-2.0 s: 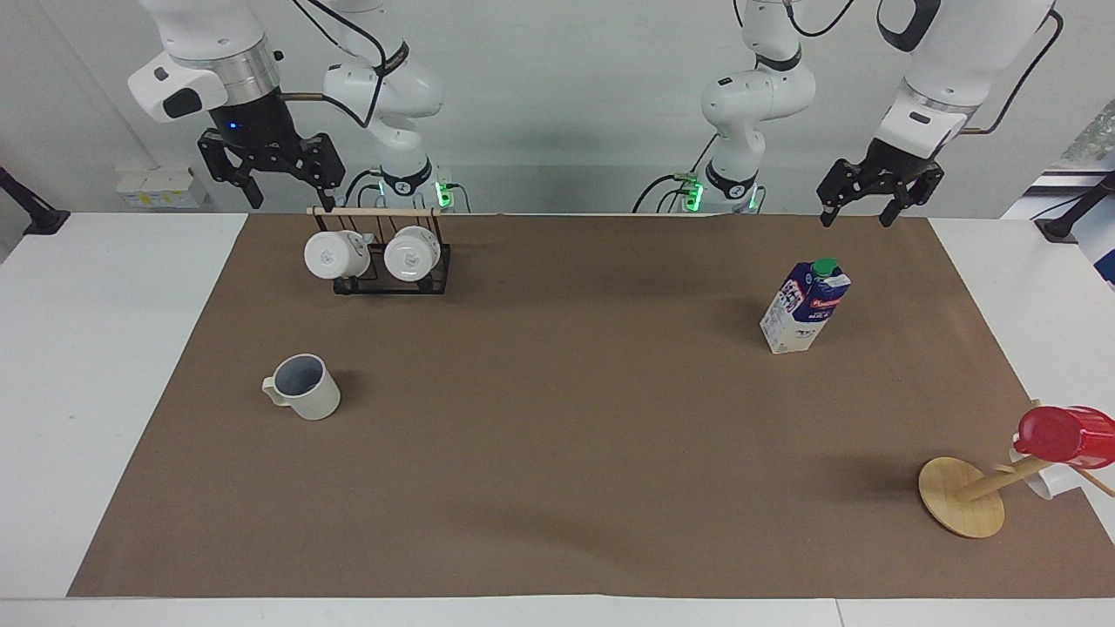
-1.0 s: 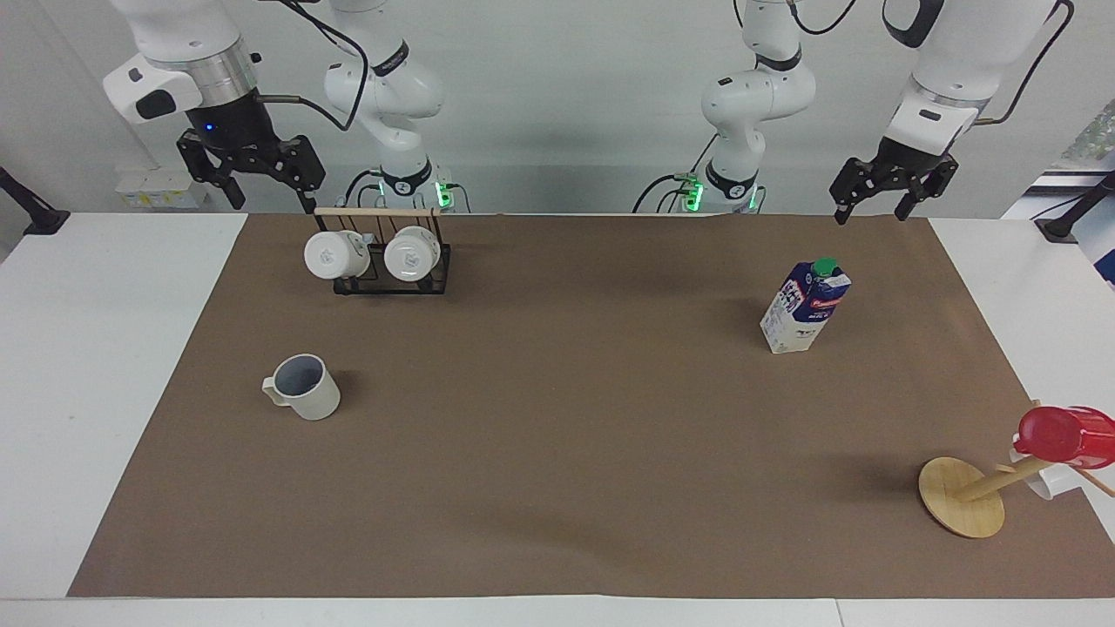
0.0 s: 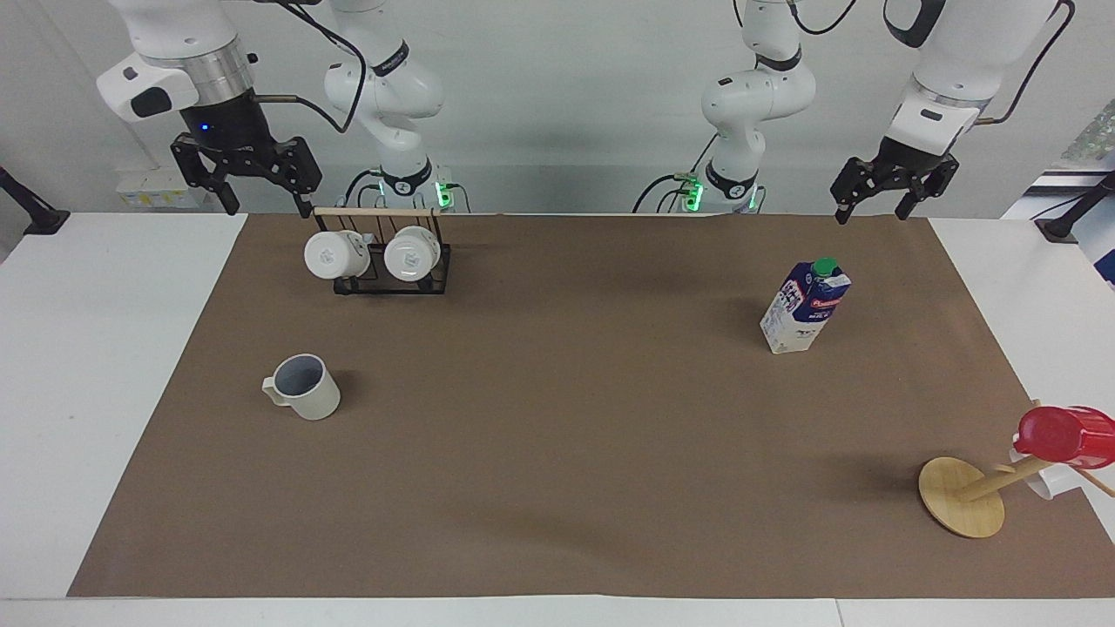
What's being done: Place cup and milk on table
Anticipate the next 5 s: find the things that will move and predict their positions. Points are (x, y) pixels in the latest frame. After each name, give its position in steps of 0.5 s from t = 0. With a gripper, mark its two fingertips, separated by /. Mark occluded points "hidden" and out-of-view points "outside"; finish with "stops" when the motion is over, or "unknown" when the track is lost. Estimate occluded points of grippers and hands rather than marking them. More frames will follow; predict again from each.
white mug with dark interior: (303, 387) (303, 387) (303, 387) (303, 387) (303, 387) (303, 387) (303, 387) (306, 388) (309, 387) (403, 365) (504, 343)
robot's right gripper: (235, 210)/(304, 213) (236, 212)/(304, 215) (236, 215)/(304, 217) (250, 265)/(317, 264) (267, 336)/(326, 334) (288, 370)/(341, 367) (310, 383)/(348, 381) (329, 385)/(331, 385) (328, 381)/(331, 381) (438, 354)/(441, 354) (543, 337)/(546, 337)

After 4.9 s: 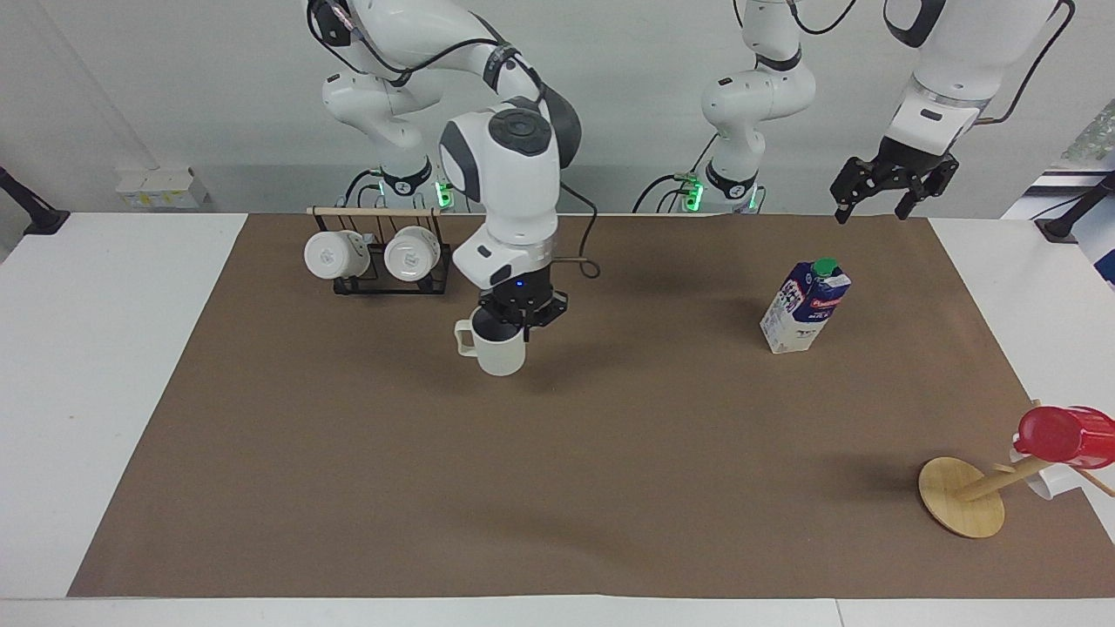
white mug with dark interior: (493, 343) (576, 345) (589, 343) stops
blue and white milk carton: (805, 307) (805, 307) (805, 307) (805, 307) (805, 307) (805, 307) (805, 307) (810, 307) (801, 308) (772, 313) (720, 315)
robot's left gripper: (846, 219)/(902, 213) (846, 219)/(902, 213) (846, 219)/(902, 213) (845, 219)/(901, 213) (841, 230)/(895, 225) (818, 275)/(870, 272) (813, 283)/(865, 281) (821, 286)/(852, 286) (823, 287)/(848, 287) (797, 292)/(821, 290) (731, 292)/(753, 291)
robot's right gripper: (529, 337)/(532, 337) (604, 343)/(606, 344) (615, 344)/(618, 345) (603, 345)/(624, 347) (551, 305)/(605, 313) (400, 263)/(458, 273) (301, 212)/(364, 224) (282, 199)/(347, 210) stops

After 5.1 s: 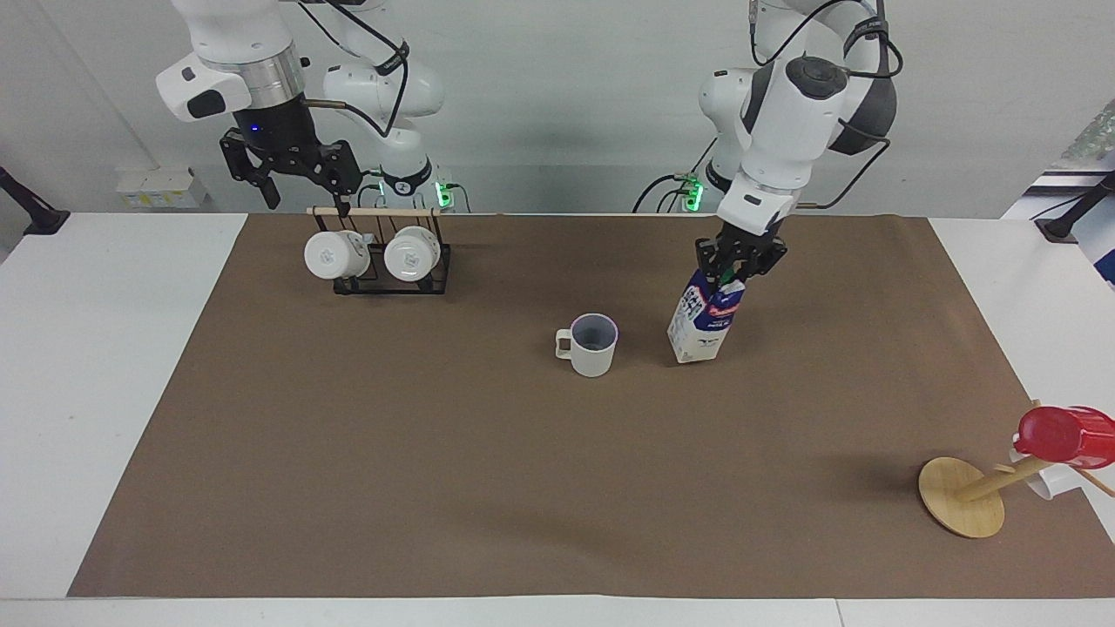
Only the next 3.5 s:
blue and white milk carton: (706, 315) (672, 320) stops
robot's left gripper: (716, 293)/(738, 291) (680, 301)/(701, 300) (679, 301)/(702, 300) (667, 307)/(690, 306) (655, 304)/(705, 301) (708, 257)/(764, 255) (801, 220)/(860, 219) (820, 211)/(879, 210)

